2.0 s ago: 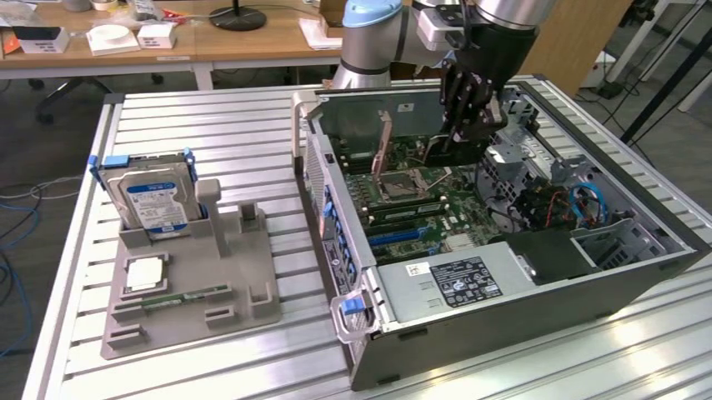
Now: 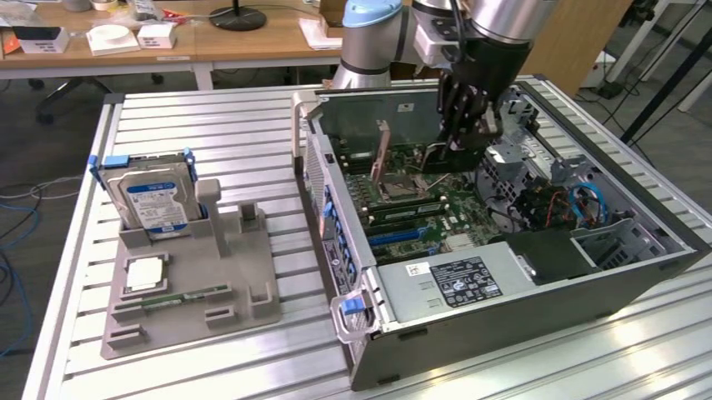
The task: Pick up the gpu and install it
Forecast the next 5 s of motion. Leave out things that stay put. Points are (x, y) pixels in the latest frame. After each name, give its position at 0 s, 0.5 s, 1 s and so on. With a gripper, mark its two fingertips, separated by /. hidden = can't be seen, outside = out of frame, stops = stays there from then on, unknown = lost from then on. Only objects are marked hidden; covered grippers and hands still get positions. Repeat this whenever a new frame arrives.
graphics card with metal bracket: (429, 161) (428, 165) (427, 168) (426, 171) (425, 174) (425, 178) (426, 181) (426, 184) (427, 188) (427, 191) (428, 194)
gripper: (442, 150)/(447, 158) (441, 153)/(446, 161) (440, 157)/(444, 165) (438, 160)/(442, 169) (437, 163)/(441, 172) (438, 166)/(442, 175) (439, 170)/(443, 178) (440, 174)/(444, 182) (440, 177)/(444, 186) (440, 180)/(445, 189) (441, 183)/(445, 192)

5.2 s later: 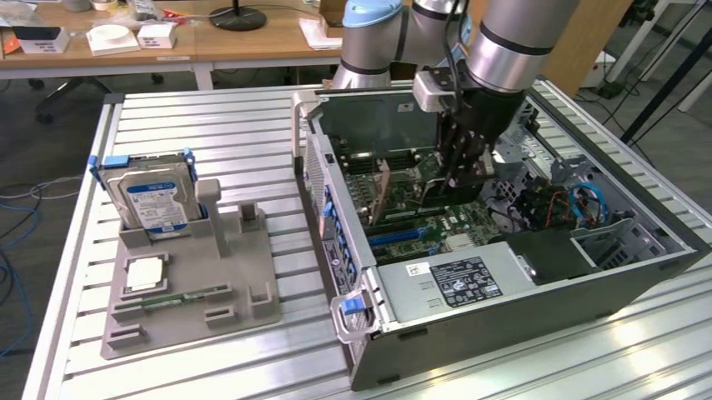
graphics card with metal bracket: (428, 196) (430, 200) (431, 204) (432, 207) (432, 211) (432, 213) (432, 216) (429, 217) stops
gripper: (442, 184)/(446, 193) (443, 188)/(447, 197) (444, 192)/(448, 201) (444, 196)/(449, 205) (445, 199)/(449, 208) (444, 202)/(449, 211) (444, 204)/(448, 213) (442, 206)/(447, 215) stops

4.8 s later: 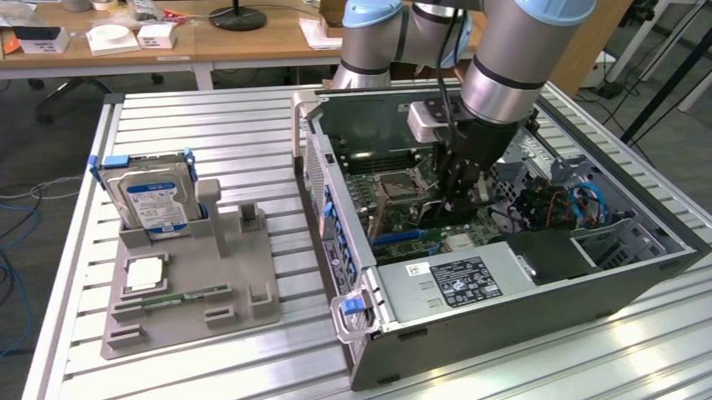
graphics card with metal bracket: (425, 217) (423, 214) (421, 212) (419, 213) (416, 213) (413, 215) (410, 217) (407, 219) stops
gripper: (438, 207)/(442, 216) (436, 204)/(440, 213) (434, 202)/(438, 210) (434, 202)/(438, 210) (430, 203)/(434, 212) (426, 205)/(430, 214) (421, 207)/(425, 216) (418, 209)/(421, 218) (415, 210)/(419, 219) (412, 211)/(416, 220) (408, 213)/(412, 221)

